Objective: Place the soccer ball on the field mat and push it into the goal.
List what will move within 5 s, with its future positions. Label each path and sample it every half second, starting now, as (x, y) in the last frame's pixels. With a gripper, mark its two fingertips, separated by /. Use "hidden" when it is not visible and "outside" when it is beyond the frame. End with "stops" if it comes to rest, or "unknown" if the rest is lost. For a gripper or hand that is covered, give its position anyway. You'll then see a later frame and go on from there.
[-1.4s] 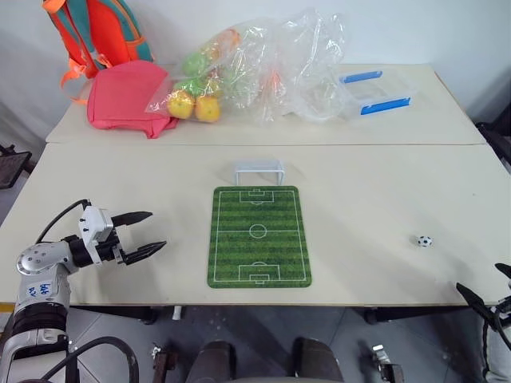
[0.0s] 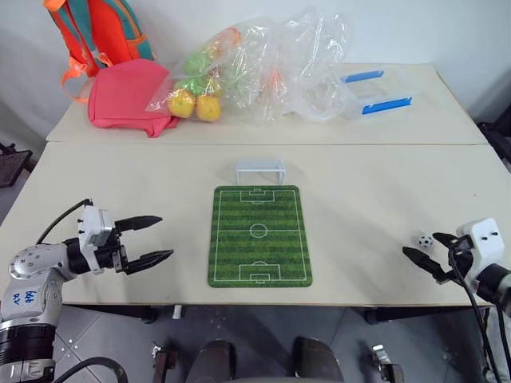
small black and white soccer ball: (425, 241) (421, 240) (313, 243) (262, 266) (252, 269) (255, 266) hidden hidden hidden (254, 186) (259, 171)
left gripper: (163, 219)/(174, 251) (167, 213)/(178, 245) (179, 220)/(185, 256) (174, 239)/(180, 277) (172, 239)/(180, 277) (172, 233)/(182, 270) (177, 228)/(187, 264) (177, 226)/(187, 262) (176, 224)/(185, 261) (177, 218)/(187, 254) (174, 211)/(185, 244)
right gripper: (432, 235)/(402, 248) (413, 233)/(400, 240) (305, 236)/(302, 248) (255, 260)/(254, 274) (244, 263)/(245, 277) (242, 259)/(244, 285) (241, 253)/(242, 272) (245, 245)/(246, 257) (251, 237)/(250, 244) (274, 171)/(273, 175) (325, 184)/(322, 193)

